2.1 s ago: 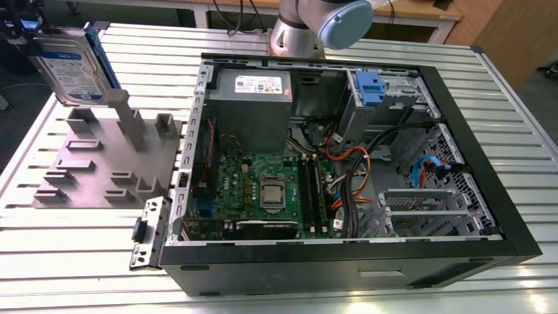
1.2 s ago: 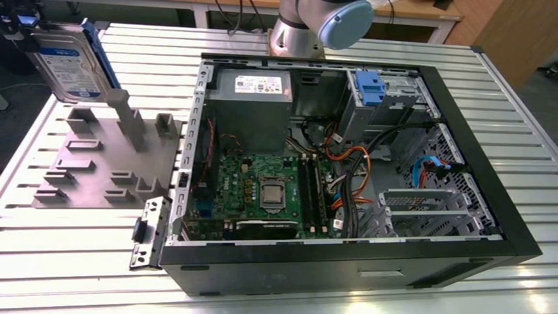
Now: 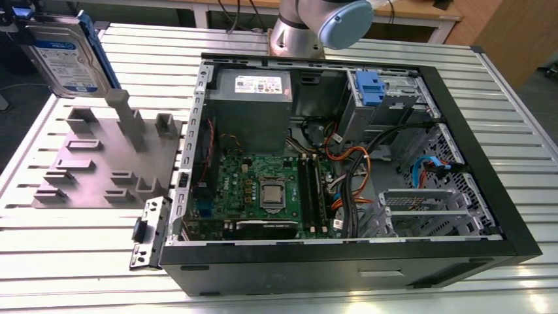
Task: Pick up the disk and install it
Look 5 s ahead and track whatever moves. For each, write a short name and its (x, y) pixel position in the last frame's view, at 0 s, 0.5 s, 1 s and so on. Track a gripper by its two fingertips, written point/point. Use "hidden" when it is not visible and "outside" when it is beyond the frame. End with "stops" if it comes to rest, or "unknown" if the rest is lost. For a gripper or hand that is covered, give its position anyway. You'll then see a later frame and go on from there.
hard disk in blue caddy: (70, 57) (68, 54) (68, 53) (67, 52) (67, 52) (66, 51) stops
gripper: (37, 32)/(28, 42) (35, 29)/(26, 40) (34, 28)/(25, 38) (34, 27)/(25, 38) (33, 26)/(24, 36) (33, 25)/(23, 36) (32, 25)/(23, 36) (32, 25)/(23, 35) (31, 23)/(22, 34) stops

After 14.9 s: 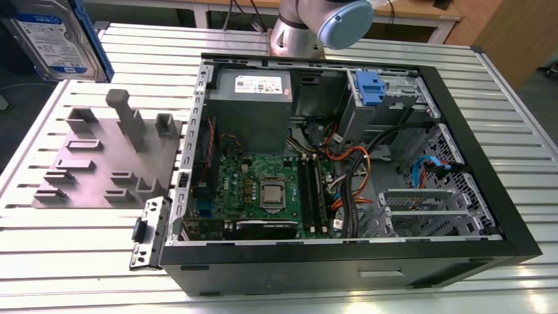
hard disk in blue caddy: (56, 33) (55, 33) (55, 32) (54, 31) (53, 29) (51, 27) (50, 25) (49, 23) (48, 21) stops
gripper: (21, 5)/(10, 16) (20, 4)/(10, 15) (19, 3)/(9, 14) (19, 2)/(8, 13) (17, 0)/(7, 11) outside/(5, 8) outside/(3, 6) outside/(2, 3) outside/(0, 1) outside outside

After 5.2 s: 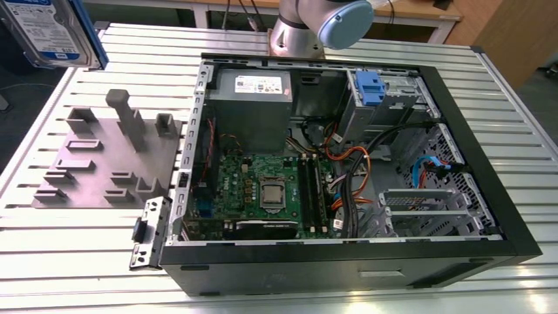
hard disk in blue caddy: (46, 17) (45, 15) (44, 14) (43, 13) (42, 11) (41, 9) (40, 8) (39, 6) (36, 4) (33, 3) (30, 2)

